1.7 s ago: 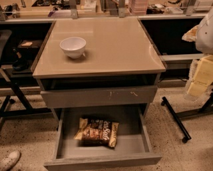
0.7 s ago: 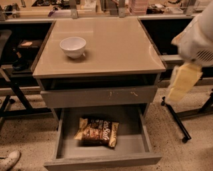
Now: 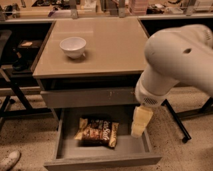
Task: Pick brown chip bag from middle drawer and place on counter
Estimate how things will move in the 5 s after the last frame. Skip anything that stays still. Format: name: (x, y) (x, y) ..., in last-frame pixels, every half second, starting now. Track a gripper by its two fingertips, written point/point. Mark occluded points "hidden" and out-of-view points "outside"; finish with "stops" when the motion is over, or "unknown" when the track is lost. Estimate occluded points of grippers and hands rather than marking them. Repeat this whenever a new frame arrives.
robot gripper with yellow fingers: (135, 136)/(139, 91) (134, 138)/(138, 95) (125, 140)/(130, 103) (117, 142)/(122, 110) (113, 144)/(118, 113) (109, 146)/(113, 117) (106, 146)/(111, 118) (104, 146)/(108, 120) (100, 145)/(105, 121) (96, 145)/(102, 122) (96, 146)/(101, 123)

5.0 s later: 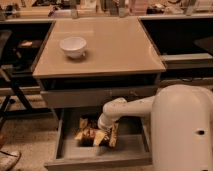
brown chip bag: (97, 132) (97, 132) (97, 132) (98, 132) (98, 132) (98, 131) (98, 130) (101, 130) (103, 130) (107, 132) (113, 128)
robot gripper with yellow fingers: (96, 146)/(101, 123) (96, 146)/(102, 124) (97, 144)/(102, 125) (97, 141)/(101, 128) (98, 138)/(101, 130) (99, 136)/(101, 130) (100, 135)/(102, 129) (102, 135)/(104, 129) (103, 134)/(106, 128) (109, 138)/(111, 131) (115, 134)/(117, 126)

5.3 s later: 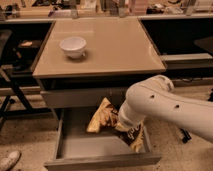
brown chip bag: (117, 124) (120, 119) (124, 109) (128, 95) (132, 82) (130, 60) (124, 41) (118, 36) (115, 39) (117, 45) (116, 46)
robot gripper with yellow fingers: (119, 129)/(121, 121) (122, 125)/(125, 117) (126, 115)/(129, 106) (130, 102)/(133, 92) (135, 88)/(138, 78) (131, 66)/(134, 57) (125, 47)/(128, 38) (119, 41)/(122, 33) (116, 44)/(119, 36) (117, 49)/(120, 41) (117, 50)/(120, 42)

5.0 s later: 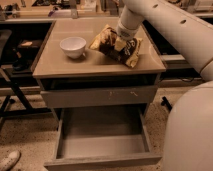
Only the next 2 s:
robot gripper with yellow fingers: (117, 50)/(120, 42) (117, 53)/(121, 40) (114, 62)/(122, 33) (118, 55)/(126, 25) (130, 35)/(137, 3)

